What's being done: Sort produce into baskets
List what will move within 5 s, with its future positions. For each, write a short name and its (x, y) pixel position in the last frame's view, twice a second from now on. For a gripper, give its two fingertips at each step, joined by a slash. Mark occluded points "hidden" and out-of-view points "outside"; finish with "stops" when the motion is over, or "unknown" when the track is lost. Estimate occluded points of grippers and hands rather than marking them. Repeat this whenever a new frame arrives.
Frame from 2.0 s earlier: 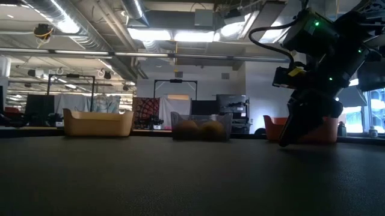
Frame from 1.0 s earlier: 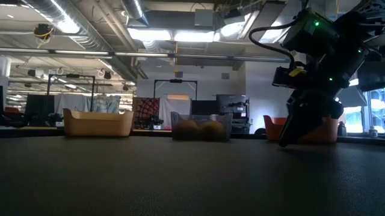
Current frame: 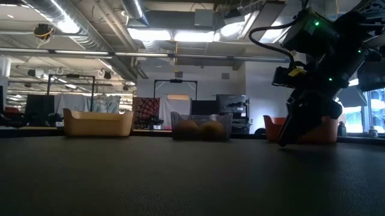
green vegetable: hidden hidden hidden hidden hidden hidden hidden (73, 44) (133, 30) (191, 11) (203, 4)
left gripper: outside outside outside outside outside outside outside (72, 44)/(109, 36) (135, 29)/(155, 21) (193, 9)/(199, 5) (207, 3)/(209, 0)
right gripper: (282, 146)/(279, 143) (283, 147)/(279, 144) (285, 148)/(281, 145) (285, 148)/(281, 145) (285, 148)/(281, 145) (285, 148)/(281, 145) (285, 148)/(281, 145) (270, 133)/(268, 130) (238, 92)/(235, 86) (213, 46)/(209, 36) (205, 22)/(202, 13)

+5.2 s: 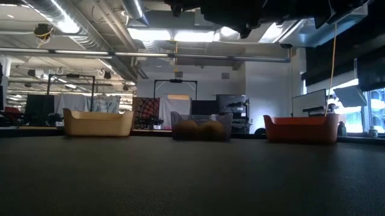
green vegetable: (203, 3) (205, 3) (168, 136) (49, 135) (49, 135) (49, 135) (49, 135) (50, 135) (59, 130) (117, 95) (165, 60)
left gripper: (208, 4)/(209, 0) (211, 4)/(211, 0) (207, 5)/(206, 0) (172, 56)/(173, 52) (101, 84)/(103, 82) (68, 110)/(78, 113) (41, 131)/(62, 135) (46, 141)/(60, 140) (57, 136)/(66, 135) (117, 101)/(126, 97) (166, 66)/(174, 57)
right gripper: (205, 19)/(201, 10) (205, 19)/(201, 13) (211, 19)/(208, 13) (220, 55)/(218, 52) (221, 85)/(220, 82) (222, 92)/(220, 89) (223, 94)/(221, 91) (223, 94)/(221, 91) (224, 93)/(221, 89) (226, 82)/(224, 79) (225, 68)/(223, 65)

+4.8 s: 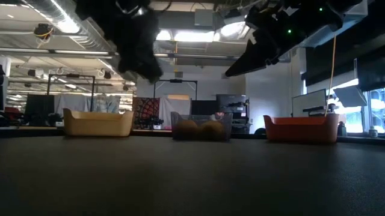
green vegetable: (152, 74) (185, 37) (196, 14) (194, 11) (192, 12) (191, 12) (191, 13) (205, 17) (234, 41) (262, 74) (277, 104)
left gripper: (153, 80)/(162, 74) (186, 43)/(192, 31) (201, 20)/(204, 6) (197, 16)/(200, 2) (198, 16)/(199, 2) (198, 16)/(199, 2) (198, 17)/(198, 1) (202, 22)/(205, 4) (182, 55)/(188, 44) (170, 74)/(178, 66) (169, 76)/(177, 68)
right gripper: (227, 76)/(225, 73) (221, 56)/(219, 53) (210, 22)/(208, 18) (205, 11)/(205, 6) (203, 10)/(203, 5) (198, 9)/(198, 4) (196, 9)/(196, 5) (200, 18)/(201, 14) (227, 47)/(227, 44) (256, 81)/(254, 78) (273, 110)/(270, 107)

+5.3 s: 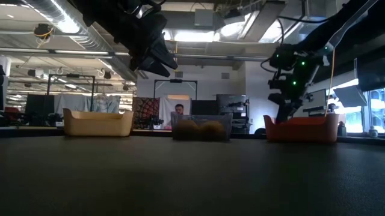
right gripper: (279, 125)/(276, 122) (282, 126)/(275, 123) (281, 101)/(274, 101) (306, 91)/(296, 89) (330, 83)/(313, 80) outside outside outside outside outside outside

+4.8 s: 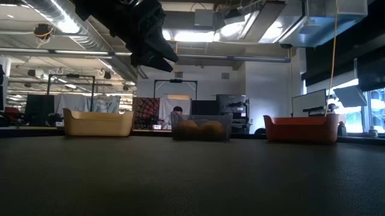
yellow lemon: hidden hidden (321, 76) (269, 83) (226, 93) (221, 115) (220, 121) stops
left gripper: (172, 70)/(178, 61) (172, 70)/(178, 61) (172, 70)/(178, 60) (172, 70)/(178, 60) (173, 69)/(179, 59) (176, 65)/(181, 57) (177, 65)/(181, 56) (179, 61)/(182, 53) (167, 49)/(168, 45) (142, 48)/(142, 44) (126, 53)/(127, 49)
right gripper: outside outside (315, 76)/(322, 70) (263, 81)/(272, 77) (220, 91)/(231, 88) (215, 114)/(226, 112) (215, 113)/(223, 108) (227, 82)/(226, 78) (247, 56)/(243, 52) (261, 53)/(259, 48) (277, 57)/(275, 52)

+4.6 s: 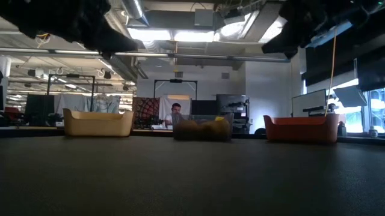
left gripper: (137, 48)/(137, 44) (124, 54)/(124, 51) (111, 61)/(111, 57) (107, 50)/(107, 46) (104, 43)/(104, 39) (100, 57)/(100, 54) (99, 50)/(99, 47) stops
right gripper: (263, 53)/(261, 48) (280, 58)/(278, 53) (297, 64)/(295, 58) (297, 66)/(294, 60) (296, 68)/(294, 62) (296, 69)/(294, 62) stops

